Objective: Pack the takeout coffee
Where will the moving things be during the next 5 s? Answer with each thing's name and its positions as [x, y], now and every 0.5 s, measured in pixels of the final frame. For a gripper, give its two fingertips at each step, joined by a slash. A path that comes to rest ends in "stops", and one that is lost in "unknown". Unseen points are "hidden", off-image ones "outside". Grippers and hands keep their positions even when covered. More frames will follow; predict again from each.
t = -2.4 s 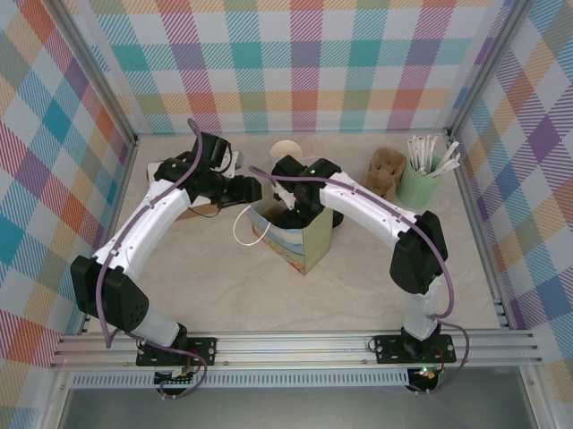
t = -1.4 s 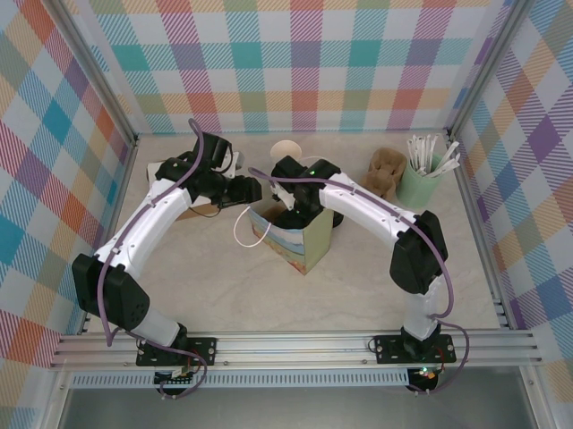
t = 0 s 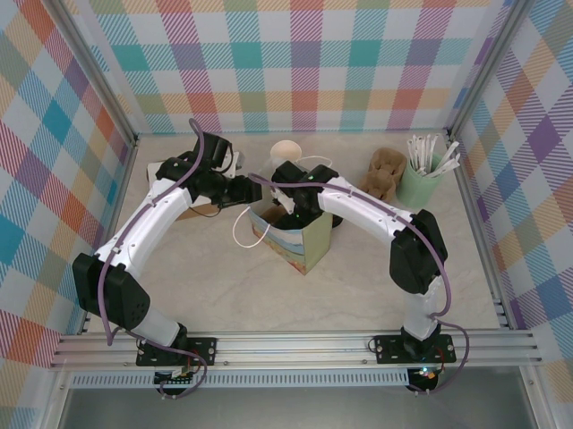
robot's right gripper: [287, 240]/[309, 224] [289, 243]/[311, 227] [290, 243]/[312, 228] [290, 244]/[312, 229] [290, 244]/[312, 229] [290, 244]/[312, 229] [289, 244]/[313, 228] [287, 241]/[312, 224] [285, 237]/[311, 220] [285, 235]/[311, 219] [283, 226]/[310, 210]

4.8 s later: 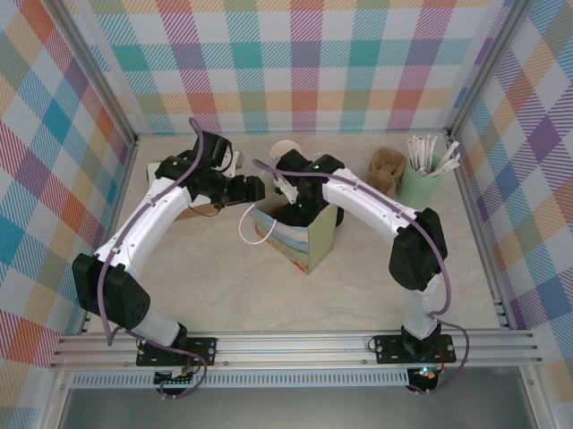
robot's left gripper: [240, 201]/[262, 196] [239, 200]/[263, 196] [235, 195]/[265, 189] [229, 185]/[259, 179] [207, 186]/[239, 180] [203, 187]/[235, 182] stops
robot's right gripper: [285, 232]/[311, 215] [282, 218]/[310, 201] [287, 195]/[318, 181] [305, 176]/[337, 164] [384, 166]/[414, 164] [420, 160]/[437, 160] [425, 158]/[437, 158] [431, 152]/[439, 152] [432, 147]/[433, 147] [428, 147]/[437, 147] [428, 156]/[441, 156]

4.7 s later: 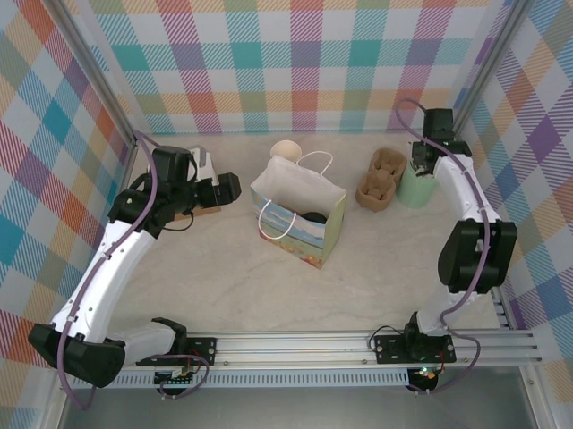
white wrapped straw: hidden hidden hidden hidden [423, 164] [423, 153] [391, 156] [337, 173] [284, 189] [281, 201] [304, 213]
robot's left gripper: [202, 191]/[234, 185] [203, 192]/[236, 186] [203, 192]/[236, 186] [203, 192]/[236, 186] [203, 191]/[235, 185] [191, 187]/[225, 180] [174, 189]/[210, 180] [172, 190]/[208, 180] [171, 190]/[207, 180] [176, 191]/[211, 181] [176, 190]/[207, 175]
robot's right gripper: [427, 155]/[437, 155] [427, 162]/[442, 163] [427, 167]/[437, 168] [432, 167]/[434, 167] [441, 156]/[443, 156] [462, 148]/[463, 148] [421, 136]/[421, 136] [350, 153]/[351, 153] [301, 165]/[302, 164] [282, 180]/[287, 178] [284, 165]/[299, 158]

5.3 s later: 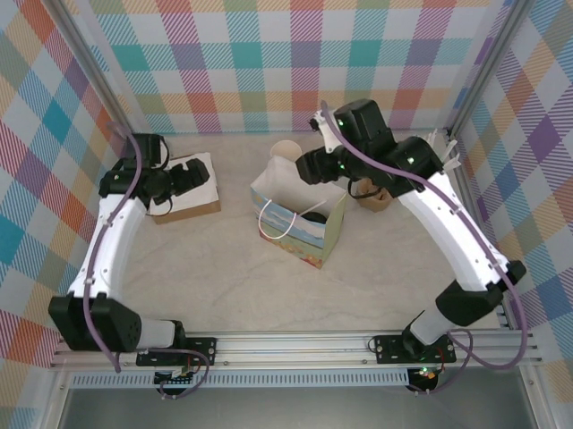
robot's left gripper: [174, 189]/[202, 175] [195, 199]/[217, 194] [205, 195]/[223, 194] [207, 196]/[220, 196] [207, 200]/[218, 200] [207, 200]/[217, 200] [205, 197]/[216, 197] [202, 195]/[215, 195] [202, 192]/[216, 193] [205, 196]/[217, 196] [206, 197]/[217, 198]
robot's right gripper: [301, 165]/[322, 155] [316, 179]/[352, 165] [321, 179]/[357, 165] [321, 180]/[357, 166] [320, 180]/[357, 167] stops

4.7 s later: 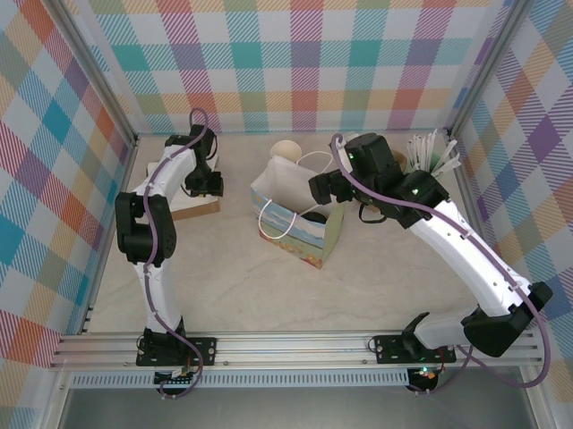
white paper napkin: [183, 183] [183, 183] [183, 183] [192, 177] [216, 161] [232, 143] [230, 145] [223, 145] [263, 141] [292, 160] [292, 174]
robot's left gripper: [205, 196]/[216, 196] [206, 198]/[217, 198] [208, 198]/[214, 198] [210, 196]/[210, 196] [214, 147]/[214, 147] [223, 118]/[223, 118] [230, 118]/[230, 118] [229, 117]/[230, 117] [174, 128]/[199, 140] [176, 174]/[206, 173] [174, 175]/[204, 174]
robot's right gripper: [317, 182]/[353, 168] [317, 182]/[353, 168] [317, 182]/[353, 168] [318, 181]/[354, 168] [297, 180]/[327, 160] [242, 167]/[261, 140] [208, 159]/[225, 139] [227, 148]/[227, 147] [281, 145]/[281, 144] [302, 161]/[303, 160] [292, 176]/[293, 175]

